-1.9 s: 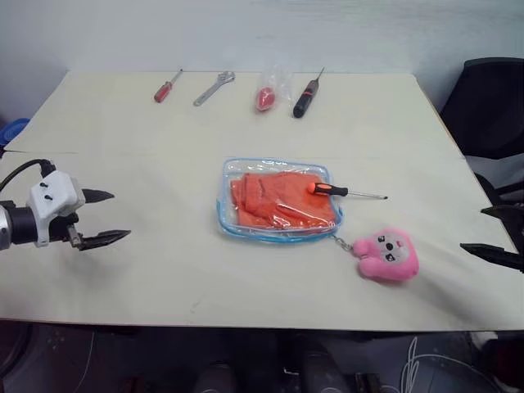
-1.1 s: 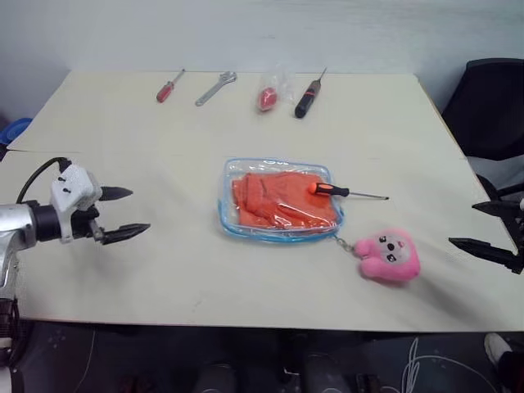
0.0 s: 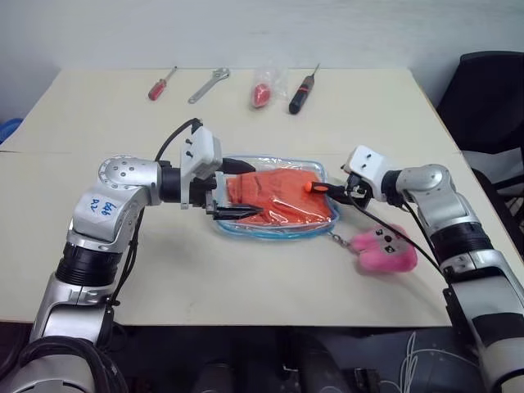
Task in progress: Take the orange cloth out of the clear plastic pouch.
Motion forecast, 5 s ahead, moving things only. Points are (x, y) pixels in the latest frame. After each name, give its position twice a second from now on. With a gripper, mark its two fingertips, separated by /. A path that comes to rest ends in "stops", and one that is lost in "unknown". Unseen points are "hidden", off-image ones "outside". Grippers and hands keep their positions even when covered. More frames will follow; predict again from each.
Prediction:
orange and black screwdriver: (339, 191) (382, 201) (425, 211) (435, 213) stops
clear pouch with blue trim: (275, 197) (278, 198) (282, 198) (286, 199) (287, 199) (284, 199) (283, 200) (281, 199) (280, 198) (278, 197) (280, 193)
orange cloth: (278, 197) (282, 197) (286, 197) (289, 197) (289, 197) (287, 199) (285, 201) (284, 201) (283, 200) (281, 198) (285, 195)
pink plush keychain: (387, 255) (385, 253) (383, 250) (386, 252) (384, 253) (331, 256) (302, 260) (307, 262) (306, 264) (302, 265) (316, 266)
left gripper: (256, 170)/(264, 210) (269, 175)/(274, 217) (282, 181)/(285, 224) (284, 184)/(285, 229) (285, 187)/(283, 232) (287, 192)/(284, 238) (296, 215)/(289, 258) (310, 234)/(301, 275) (307, 246)/(301, 267) (293, 252)/(291, 257) (260, 237)/(259, 242)
right gripper: (337, 185)/(327, 194) (378, 192)/(371, 200) (418, 200)/(415, 205) (433, 219)/(415, 231) (418, 240)/(399, 252) (345, 250)/(339, 256) (323, 246)/(310, 266) (360, 210)/(342, 245) (348, 196)/(340, 232) (328, 214)/(328, 229) (334, 218)/(336, 222)

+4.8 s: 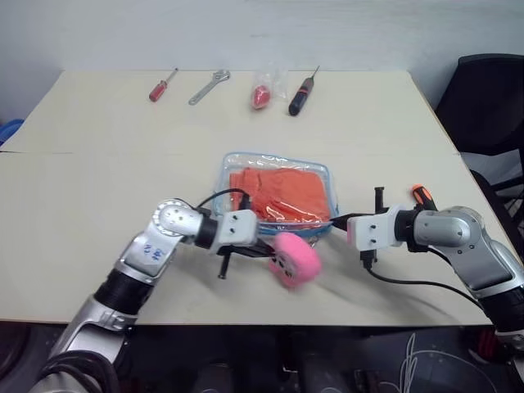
clear pouch with blue trim: (275, 195) (289, 191) (295, 193) (298, 198) (298, 198) (297, 198) (295, 198) (295, 198) stops
orange cloth: (280, 196) (292, 193) (299, 195) stops
pink plush keychain: (294, 260) (350, 276) (372, 283) (372, 283) (375, 289) (356, 281) (330, 270) (320, 268) (318, 267) (300, 259) (268, 247)
left gripper: (276, 251)/(274, 255) (235, 215)/(235, 222) (251, 207)/(248, 228) (305, 218)/(296, 261) (303, 214)/(296, 258) (309, 222)/(301, 266) (318, 232)/(306, 277) (319, 250)/(306, 288) (308, 259)/(301, 279) (284, 253)/(282, 261) (253, 233)/(252, 244)
right gripper: (329, 219)/(331, 223) (342, 216)/(344, 220) (347, 218)/(348, 227) (348, 223)/(346, 241) (380, 275)/(378, 296) (365, 278)/(360, 302) (338, 265)/(329, 295) (355, 237)/(345, 269) (366, 215)/(361, 246) (344, 218)/(344, 236) (348, 224)/(348, 234)

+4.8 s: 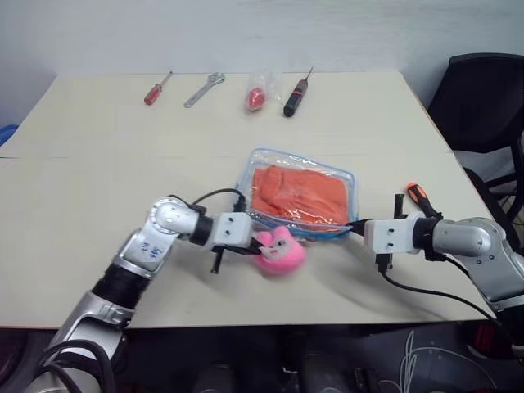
clear pouch with blue trim: (297, 195) (301, 196) (304, 196) (302, 196) (304, 196) (310, 195) stops
orange cloth: (300, 196) (304, 197) (307, 198) (304, 198) (304, 197) (312, 195) (310, 194) stops
pink plush keychain: (279, 251) (252, 241) (225, 231) (209, 229) (210, 232) (214, 229) (221, 226) stops
left gripper: (264, 246)/(262, 252) (236, 213)/(237, 233) (208, 181)/(212, 213) (246, 192)/(237, 226) (263, 210)/(259, 222) (281, 198)/(280, 203) (282, 201)/(280, 205) (283, 198)/(282, 203) (283, 198)/(282, 203) (285, 195)/(284, 200) (290, 191)/(289, 195)
right gripper: (346, 224)/(349, 229) (351, 223)/(347, 242) (356, 222)/(345, 255) (349, 236)/(334, 273) (350, 243)/(332, 278) (336, 225)/(315, 259) (327, 211)/(305, 243) (320, 211)/(300, 237) (317, 210)/(308, 223) (313, 205)/(302, 220) (315, 209)/(310, 215)

